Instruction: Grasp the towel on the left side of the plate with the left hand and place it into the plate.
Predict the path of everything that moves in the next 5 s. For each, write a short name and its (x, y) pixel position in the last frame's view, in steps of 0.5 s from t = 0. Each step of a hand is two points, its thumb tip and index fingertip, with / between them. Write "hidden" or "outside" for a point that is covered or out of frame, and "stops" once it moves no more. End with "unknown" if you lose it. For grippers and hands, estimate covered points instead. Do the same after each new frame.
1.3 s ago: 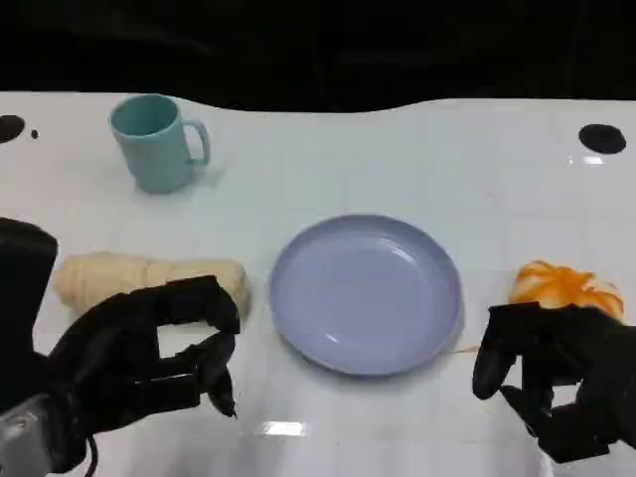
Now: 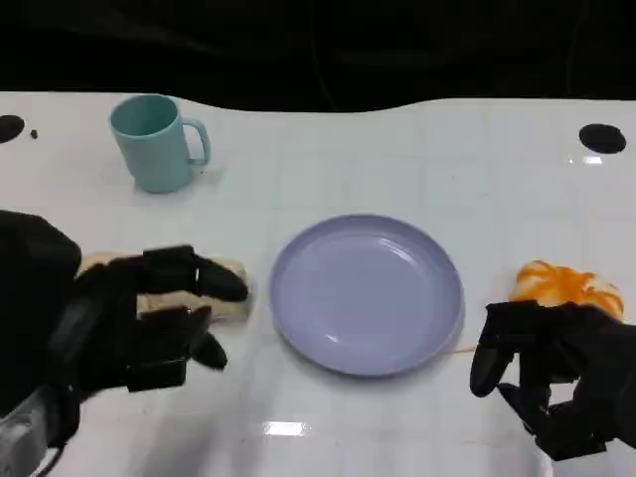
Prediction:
rolled beige towel: (151, 287) (151, 287) (151, 287) (150, 286) (149, 284) (162, 295) (180, 272) (227, 252) (296, 269) (366, 286) (361, 285)
left black robot hand: (223, 365)/(244, 294) (217, 332)/(239, 246) (191, 336)/(211, 227) (170, 327)/(191, 232) (162, 318)/(183, 257) (170, 314)/(187, 265) (190, 294)/(206, 239) (236, 279)/(255, 218) (301, 296)/(324, 236) (367, 313)/(393, 254) (358, 304)/(391, 217)
right black robot hand: (499, 385)/(479, 394) (496, 383)/(475, 391) (493, 384)/(472, 392) (491, 386)/(470, 394) (492, 390)/(470, 398) (493, 389)/(471, 397) (492, 389)/(471, 398) stops

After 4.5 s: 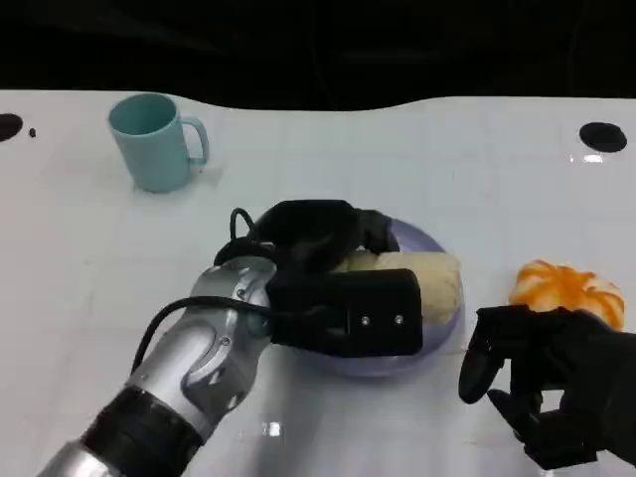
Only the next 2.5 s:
left black robot hand: (367, 313)/(393, 254) (358, 304)/(391, 217) (346, 287)/(376, 193) (312, 307)/(328, 225) (264, 377)/(271, 293) (237, 419)/(236, 337)
right black robot hand: (489, 391)/(467, 400) (489, 391)/(467, 401) (488, 390)/(466, 400) (485, 389)/(464, 399) (489, 390)/(469, 400) (503, 391)/(482, 401)

